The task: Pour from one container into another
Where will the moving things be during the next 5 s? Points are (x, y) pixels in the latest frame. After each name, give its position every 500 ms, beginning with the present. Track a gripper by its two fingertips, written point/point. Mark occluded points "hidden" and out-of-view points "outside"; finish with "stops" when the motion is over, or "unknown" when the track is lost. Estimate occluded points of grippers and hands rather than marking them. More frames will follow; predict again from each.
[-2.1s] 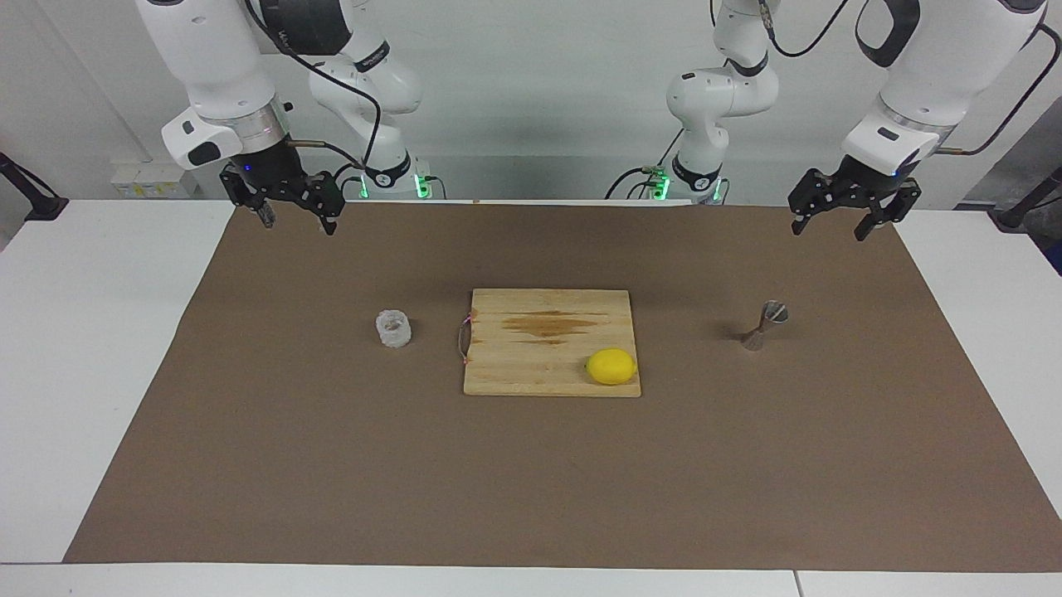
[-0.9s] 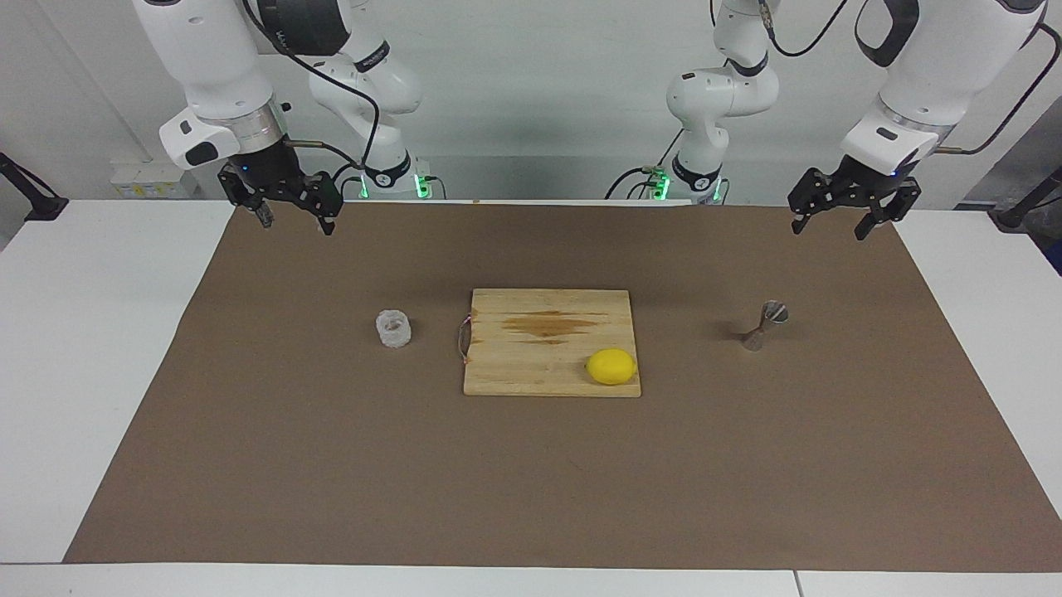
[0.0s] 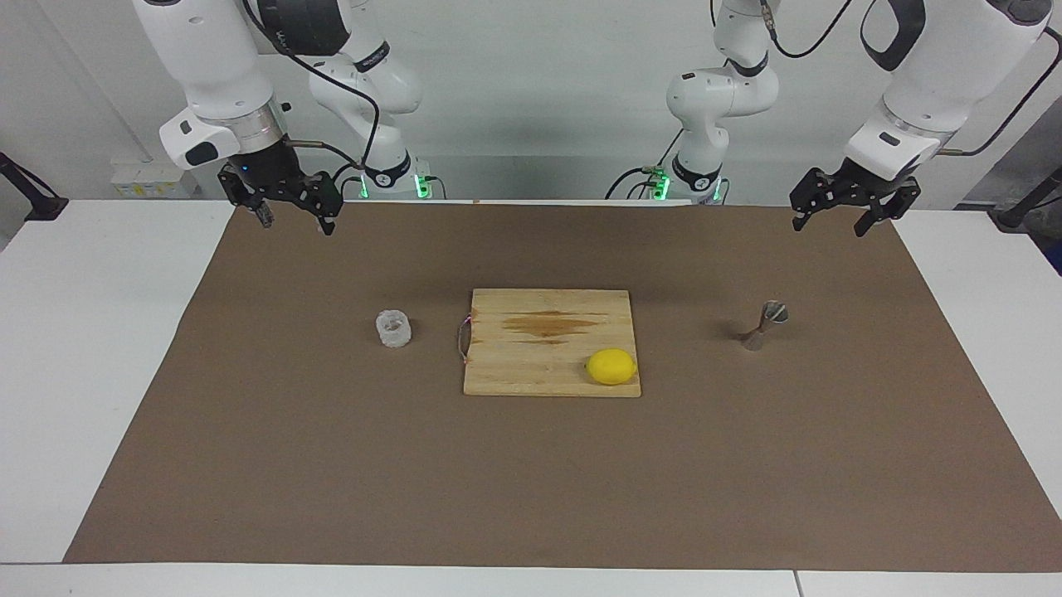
robot's left gripper: (800, 226)/(858, 230) (807, 234)/(861, 235) (818, 252)/(858, 246) (834, 277)/(854, 258) (845, 305)/(847, 274) (831, 334)/(823, 297) (812, 354)/(802, 316) (803, 354)/(791, 315) (794, 350)/(782, 311) (788, 347)/(776, 307) (781, 342)/(771, 303)

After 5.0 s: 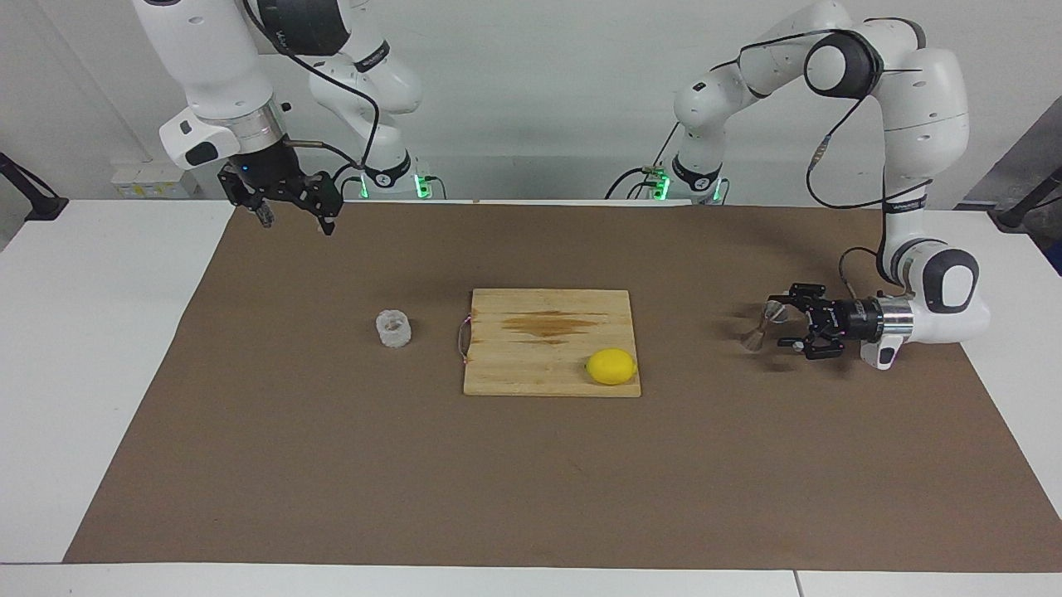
metal jigger: (765, 325) (765, 325) (765, 325) (765, 325) (763, 325) (763, 325) (763, 327) (758, 328) (743, 327) (701, 325) (643, 321)
robot's left gripper: (780, 341)/(770, 302) (777, 338)/(768, 300) (776, 337)/(767, 300) (772, 334)/(765, 303) (770, 331)/(764, 306) (768, 327)/(764, 310) (771, 330)/(766, 313) (765, 331)/(759, 313) (753, 328)/(748, 309) (709, 331)/(704, 311) (643, 325)/(637, 304)

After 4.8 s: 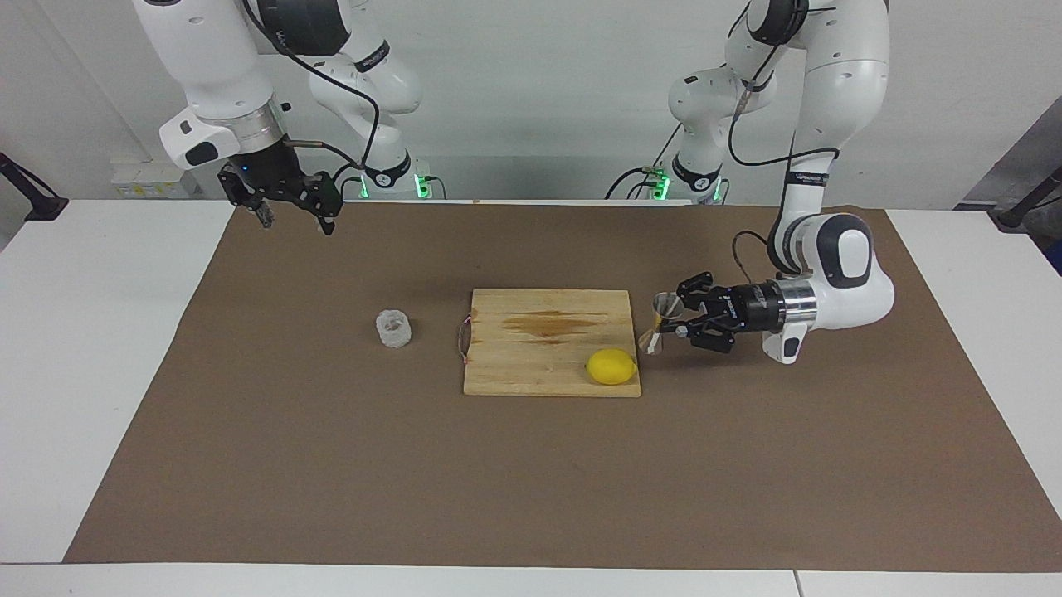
metal jigger: (659, 323) (614, 316) (581, 307) (548, 299) stops
robot's left gripper: (662, 328)/(656, 308) (618, 323)/(611, 303) (585, 314)/(580, 295) (541, 301)/(538, 283) (534, 306)/(532, 289) (537, 304)/(535, 288) (538, 304)/(536, 288) (538, 305)/(535, 289) (546, 315)/(540, 280) (565, 318)/(559, 281) (623, 312)/(623, 274)
robot's right gripper: (272, 223)/(328, 230) (272, 223)/(328, 230) (272, 223)/(328, 230) (272, 223)/(328, 230) (272, 223)/(328, 230) (275, 224)/(331, 230) (283, 245)/(343, 238) (309, 273)/(359, 247) (335, 309)/(363, 271) (358, 333)/(370, 294) (371, 337)/(378, 299)

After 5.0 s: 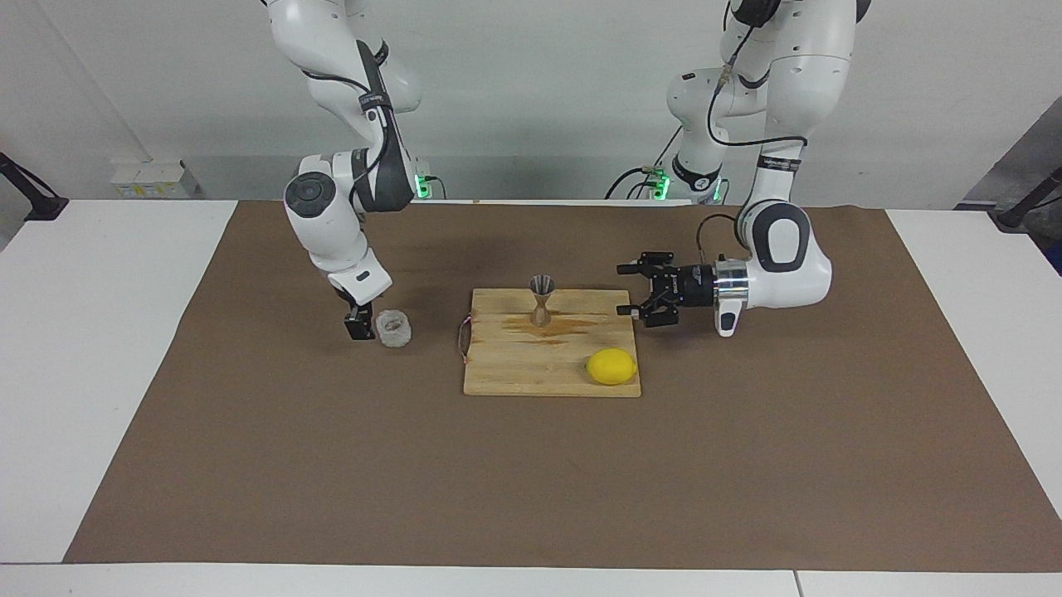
small clear cup: (393, 328) (393, 328) (393, 328) (393, 328) (395, 328) (396, 326) (397, 325) (401, 323) (424, 314) (448, 306) (472, 294)
robot's left gripper: (620, 312)/(620, 274) (673, 314)/(678, 278) (703, 332)/(715, 298) (729, 352)/(748, 323) (760, 358)/(792, 336) (788, 358)/(829, 347) (818, 341)/(870, 340) (824, 262)/(882, 262) (812, 256)/(869, 257) stops
robot's right gripper: (370, 337)/(378, 299) (382, 346)/(387, 309) (388, 350)/(393, 313) (388, 349)/(394, 312) (390, 348)/(395, 317) (391, 344)/(395, 323) (392, 343)/(395, 324) (395, 341)/(398, 322) (410, 339)/(413, 320) (440, 332)/(444, 312) (462, 315)/(465, 295)

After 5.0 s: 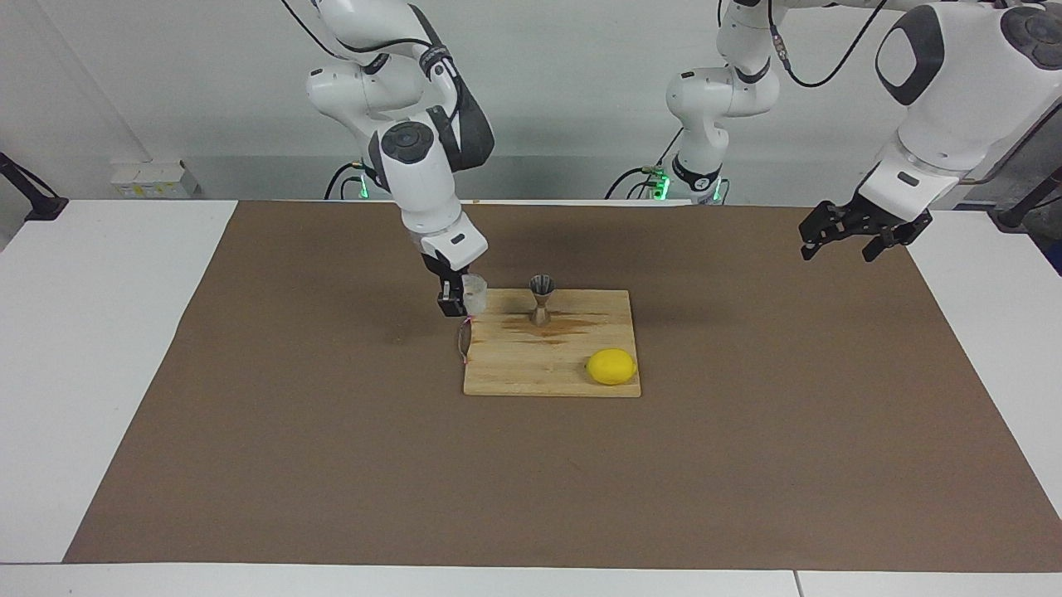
small clear cup: (471, 295) (489, 281) (503, 283) (509, 288) (512, 290) (515, 290) (521, 289) stops
robot's right gripper: (461, 316)/(464, 296) (475, 303)/(478, 284) (488, 303)/(491, 285) (494, 307)/(494, 289) (501, 309)/(498, 292) (508, 311)/(500, 296) (517, 310)/(505, 297) stops

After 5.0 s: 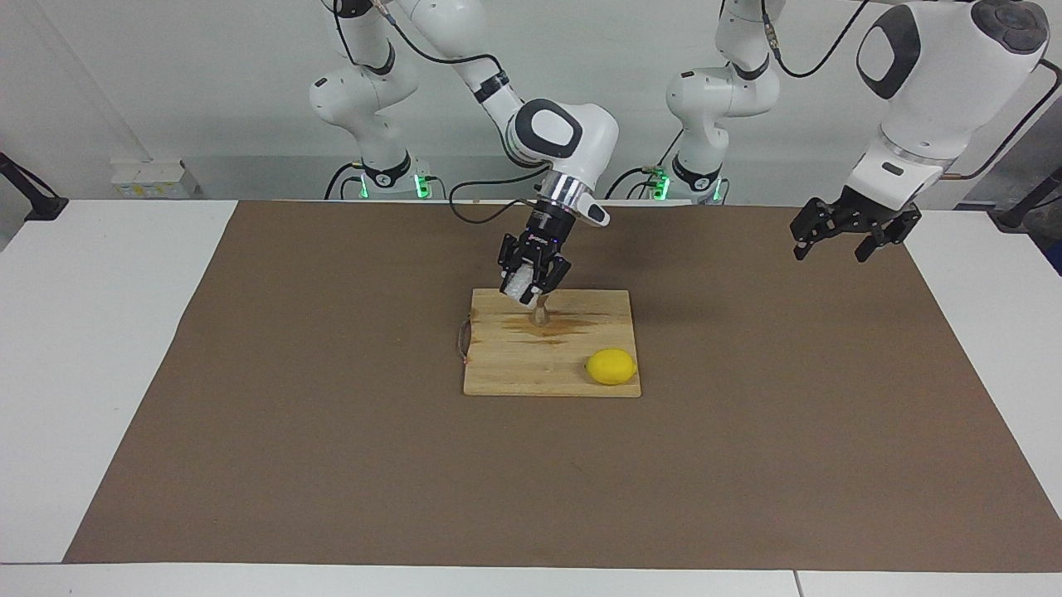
small clear cup: (521, 284) (522, 283) (523, 279) (517, 275) (501, 274) (467, 274) (422, 279) (368, 294) (344, 311) (351, 321) (361, 327)
robot's left gripper: (802, 255)/(859, 256) (802, 255)/(859, 256) (803, 256)/(860, 256) (803, 256)/(860, 257) (804, 256)/(861, 257) (804, 256)/(861, 257) (804, 256)/(861, 257) (808, 256)/(864, 257) (829, 247)/(886, 246) (806, 239)/(865, 241) (799, 238)/(858, 241)
robot's right gripper: (523, 305)/(504, 295) (523, 304)/(505, 295) (526, 302)/(506, 293) (516, 296)/(501, 286) (499, 294)/(489, 282) (454, 292)/(452, 277) (405, 299)/(410, 279) (355, 315)/(359, 295) (334, 330)/(338, 312) (343, 341)/(346, 324) (351, 345)/(354, 327)

